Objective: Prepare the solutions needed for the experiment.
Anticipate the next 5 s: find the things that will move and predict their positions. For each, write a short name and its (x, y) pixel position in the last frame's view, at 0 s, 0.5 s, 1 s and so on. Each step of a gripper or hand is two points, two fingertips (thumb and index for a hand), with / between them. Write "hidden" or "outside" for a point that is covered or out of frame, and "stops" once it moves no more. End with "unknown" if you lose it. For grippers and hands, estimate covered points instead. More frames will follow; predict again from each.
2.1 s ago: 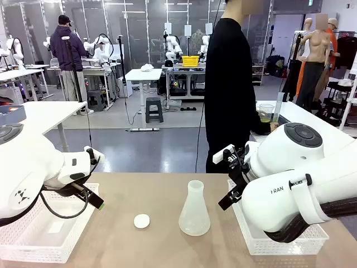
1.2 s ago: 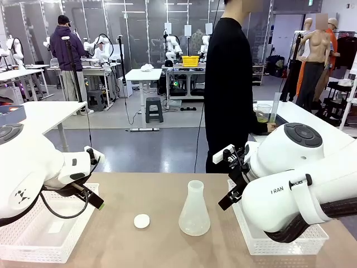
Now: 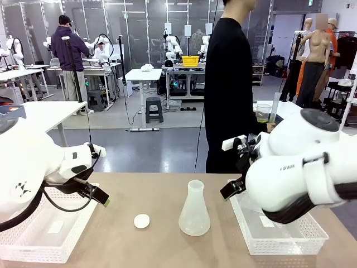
plastic graduated cylinder: (274, 112) (273, 112) (273, 112) (273, 112) (273, 112) (273, 111) (273, 111) (265, 109) (250, 109) (213, 115) (175, 123)
clear plastic measuring beaker: (263, 113) (262, 113) (262, 113) hidden (262, 113) (262, 113) (262, 113) (264, 113) (263, 113) (238, 119) (205, 128)
hand on the left: (273, 123)/(276, 126) (273, 123)/(276, 126) (272, 123)/(275, 126) outside outside outside (273, 116)/(275, 119) (267, 114)/(268, 119) (254, 114)/(254, 120) (217, 121)/(217, 129) (180, 128)/(179, 135)
hand on the right: outside outside outside outside (255, 103)/(256, 108) (256, 103)/(256, 109) (257, 104)/(256, 109) (257, 102)/(257, 107) (256, 101)/(257, 106) (235, 106)/(237, 110) (206, 114)/(210, 118)
robot's left gripper: (106, 203)/(87, 193) (106, 199)/(87, 190) (111, 200)/(92, 194) (111, 169)/(101, 181) (110, 169)/(102, 181) (100, 155)/(99, 174) (90, 151)/(96, 174) (88, 148)/(96, 174) stops
robot's right gripper: (245, 189)/(224, 198) (247, 184)/(224, 191) (247, 185)/(224, 191) (234, 175)/(212, 170) (229, 175)/(207, 168) (229, 175)/(208, 164) (215, 166)/(206, 144) (213, 175)/(210, 149) (214, 172)/(211, 147) (214, 172)/(211, 147) (213, 177)/(204, 158)

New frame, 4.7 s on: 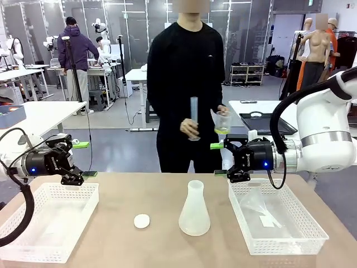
plastic graduated cylinder: (194, 119) (163, 125) (159, 136) (155, 146) (149, 149) (145, 151) (139, 152) (141, 153) (145, 153) (146, 154) (151, 155)
clear plastic measuring beaker: (223, 123) (194, 131) (196, 145) (196, 156) (191, 156) (194, 154) (190, 152) (187, 154) (186, 157) (186, 160) (189, 160)
hand on the left: (198, 125)/(199, 133) (168, 130)/(166, 136) (165, 142)/(162, 149) (161, 153)/(157, 160) (156, 156)/(152, 163) (152, 157)/(148, 164) (147, 158)/(144, 165) (149, 159)/(145, 166) (152, 160)/(148, 166) (153, 161)/(148, 167) (157, 161)/(153, 167)
hand on the right: (221, 109)/(224, 113) (196, 117)/(200, 122) (199, 130)/(203, 135) (200, 140)/(204, 145) (195, 139)/(198, 145) (196, 137)/(199, 142) (193, 136)/(195, 140) (191, 138)/(193, 142) (190, 140)/(192, 146) (192, 143)/(195, 149) (195, 143)/(198, 149)
robot's right gripper: (213, 173)/(210, 148) (220, 178)/(207, 167) (236, 177)/(221, 180) (241, 176)/(228, 183) (260, 160)/(260, 175) (257, 159)/(263, 172) (256, 159)/(264, 173) (242, 162)/(256, 176) (247, 176)/(261, 188) (249, 192)/(263, 202) (253, 195)/(266, 203)

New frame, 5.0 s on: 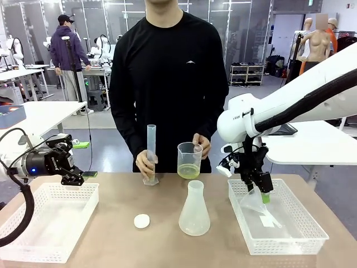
clear plastic funnel: (258, 205) (258, 205) (258, 204) (259, 202) (256, 192) (261, 174) (267, 160) (269, 155) (269, 154) (252, 148) (214, 138)
robot's right gripper: (253, 195)/(266, 203) (255, 197)/(265, 203) (258, 199)/(262, 201) (261, 198)/(261, 199) (259, 192)/(260, 193) (261, 170)/(261, 171) (270, 158)/(270, 160) (274, 155)/(274, 157) (272, 155)/(272, 157) (259, 152)/(260, 154) (217, 140)/(218, 141)

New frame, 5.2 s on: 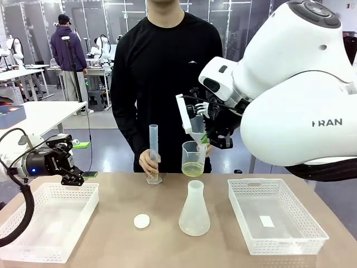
clear plastic funnel: (199, 136) (191, 133) (192, 140) (193, 147) (193, 154) (194, 161) (195, 171) (195, 176) (196, 178) stops
robot's right gripper: (205, 139)/(205, 140) (197, 140)/(197, 141) (197, 141)/(197, 142) (199, 152)/(199, 154) (198, 159)/(199, 160) (199, 166)/(199, 168) (199, 175)/(200, 176) (198, 181)/(198, 182) (197, 175)/(200, 190) (197, 169)/(202, 195) (197, 168)/(203, 196)

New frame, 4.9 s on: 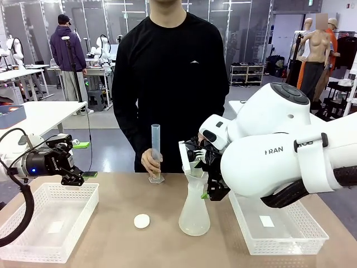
plastic graduated cylinder: (156, 154) (155, 154) (153, 153) (151, 151) (153, 145) (160, 143) (162, 145) stops
clear plastic measuring beaker: (195, 159) (195, 158) (196, 156) (202, 148) (212, 142) (218, 143) (218, 147) stops
hand on the left: (162, 160)/(160, 166) (162, 159)/(158, 165) (160, 158)/(155, 164) (155, 156)/(152, 162) (153, 147)/(152, 155) (157, 138)/(156, 150) (159, 138)/(157, 152) (158, 138)/(156, 152) (157, 138)/(155, 152) stops
hand on the right: (200, 141)/(203, 146) (199, 140)/(203, 146) (200, 138)/(204, 144) (207, 131)/(210, 137) (214, 123)/(219, 128) (217, 123)/(223, 127) (215, 128)/(221, 131) (212, 131)/(219, 132) (209, 131)/(216, 132) (208, 130)/(215, 132) (206, 131)/(212, 132)
robot's right gripper: (197, 168)/(203, 196) (197, 168)/(203, 196) (197, 168)/(203, 195) (225, 140)/(227, 167) (271, 155)/(260, 171) (277, 158)/(262, 172) (276, 165)/(260, 172) (268, 169)/(260, 156) (251, 179)/(252, 159) (256, 181)/(260, 158) (257, 183)/(261, 160)

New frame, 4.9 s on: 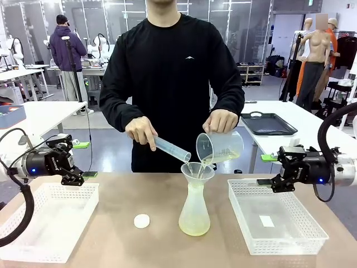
plastic graduated cylinder: (162, 145) (164, 145) (166, 145) (167, 145) (160, 147) (152, 146) (154, 145) (169, 142) (184, 139) (203, 144) (227, 162)
clear plastic measuring beaker: (219, 147) (219, 147) (219, 147) (219, 148) (212, 146) (201, 152) (204, 154) (221, 154) (237, 155) (252, 162) (263, 179)
hand on the left: (157, 136)/(155, 150) (159, 135)/(156, 150) (160, 134)/(157, 149) (160, 135)/(157, 150) (157, 142)/(157, 158) (153, 147)/(155, 160) (158, 149)/(156, 154) (173, 147)/(173, 153) (189, 144)/(191, 152) (206, 148)/(209, 158) (226, 163)/(229, 173)
hand on the right: (206, 131)/(213, 132) (203, 132)/(209, 132) (202, 132)/(207, 132) (202, 132)/(208, 133) (212, 126)/(217, 131) (207, 134)/(211, 141) (206, 135)/(212, 141) (219, 134)/(226, 140) (232, 134)/(240, 139) (245, 139)/(255, 144) (258, 153)/(272, 160)
robot's right gripper: (257, 182)/(261, 159) (257, 183)/(261, 160) (257, 183)/(261, 160) (257, 183)/(261, 160) (257, 183)/(261, 160) (257, 183)/(261, 160) (257, 183)/(261, 160) (258, 184)/(260, 161) (269, 176)/(256, 157) (274, 168)/(253, 149) (274, 167)/(253, 148)

